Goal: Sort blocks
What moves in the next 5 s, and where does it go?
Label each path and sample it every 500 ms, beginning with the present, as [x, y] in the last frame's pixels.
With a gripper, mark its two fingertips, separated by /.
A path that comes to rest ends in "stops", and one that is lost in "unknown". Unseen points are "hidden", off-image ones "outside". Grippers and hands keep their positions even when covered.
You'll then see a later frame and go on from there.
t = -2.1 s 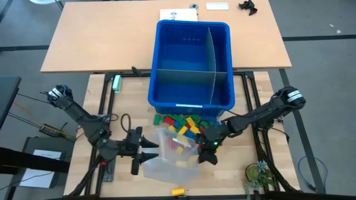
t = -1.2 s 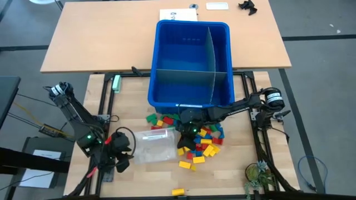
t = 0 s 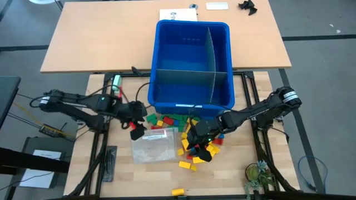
clear plastic container: [155, 145] [159, 155] [159, 155] [159, 155] [159, 157] [158, 156] [156, 148] [144, 140] [131, 132] [129, 122] [127, 103]
robot's left gripper: [144, 122]/[147, 130] [152, 133]/[151, 138] [152, 134]/[152, 139] [154, 141]/[153, 147] [155, 145]/[154, 149] [154, 147]/[154, 148] [148, 143]/[148, 145] [131, 138]/[131, 139] [124, 134]/[125, 135] [127, 125]/[129, 125] [132, 106]/[133, 106]

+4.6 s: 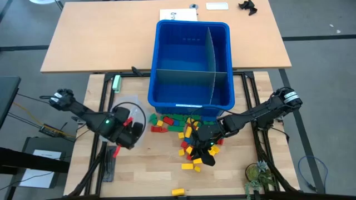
clear plastic container: [129, 119] [127, 99] [126, 89] stops
robot's left gripper: [128, 121]/[130, 122] [131, 101]/[133, 102] [134, 92]/[135, 92] [135, 95]/[137, 95] [132, 92]/[139, 95] [138, 95]/[144, 101] [147, 108]/[151, 116] [152, 109]/[157, 116] stops
robot's right gripper: [191, 160]/[190, 156] [191, 159]/[190, 156] [191, 159]/[190, 155] [190, 158]/[189, 153] [192, 157]/[190, 150] [197, 149]/[195, 142] [198, 147]/[197, 140] [202, 139]/[203, 131] [205, 142]/[206, 134] [204, 142]/[205, 134] [201, 139]/[203, 131]

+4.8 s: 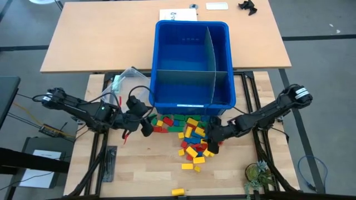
yellow block: [200, 132] [199, 131] [199, 130] [199, 130] hidden [199, 128] [201, 110] [210, 80] [224, 57] [222, 56] hidden
blue arch block: hidden hidden [221, 133] [222, 133] [229, 133] stops
robot's right gripper: [202, 141]/[204, 133] [201, 138]/[203, 130] [200, 133]/[203, 125] [199, 133]/[202, 127] [200, 134]/[202, 130] [196, 134]/[197, 129] [197, 113]/[198, 109] [206, 78]/[210, 75] [219, 59]/[223, 58] [217, 57]/[221, 56] [213, 58]/[220, 54]

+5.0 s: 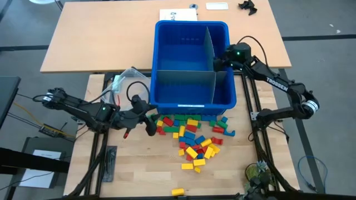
robot's right gripper: [213, 58]/[220, 54] [207, 67]/[213, 61] [200, 96]/[202, 89] [209, 148]/[207, 140] [212, 158]/[208, 151] [212, 153]/[207, 145] [209, 151]/[207, 148] [208, 149]/[208, 148] [212, 155]/[209, 146] [210, 156]/[209, 145] [209, 152]/[208, 145]

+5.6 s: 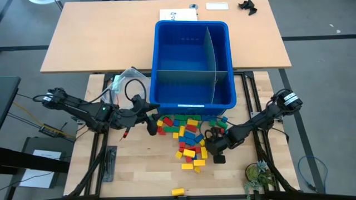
small yellow block: hidden hidden [205, 128] [213, 84] [219, 60] [220, 56] [221, 56] [221, 56] hidden hidden hidden
robot's right gripper: [210, 151]/[210, 146] [211, 149]/[210, 144] [206, 130]/[207, 125] [212, 85]/[215, 81] [217, 61]/[221, 59] [220, 59]/[223, 57] [219, 59]/[223, 57] [219, 59]/[223, 57] [218, 60]/[224, 56] [219, 92]/[222, 84] [221, 141]/[221, 133]

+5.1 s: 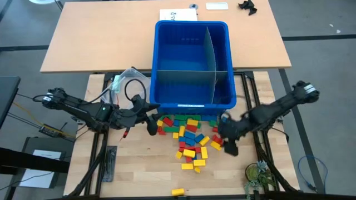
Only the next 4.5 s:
yellow rectangular block: [216, 146] hidden hidden hidden hidden [211, 138] [203, 127] [201, 98] [212, 65] hidden
robot's right gripper: [221, 147]/[221, 140] [219, 154]/[223, 146] [217, 152]/[221, 146] [217, 149]/[219, 145] [219, 148]/[221, 144] [215, 146]/[216, 142] [203, 135]/[204, 130] [198, 104]/[199, 100] [214, 62]/[217, 59] [216, 61]/[220, 58]

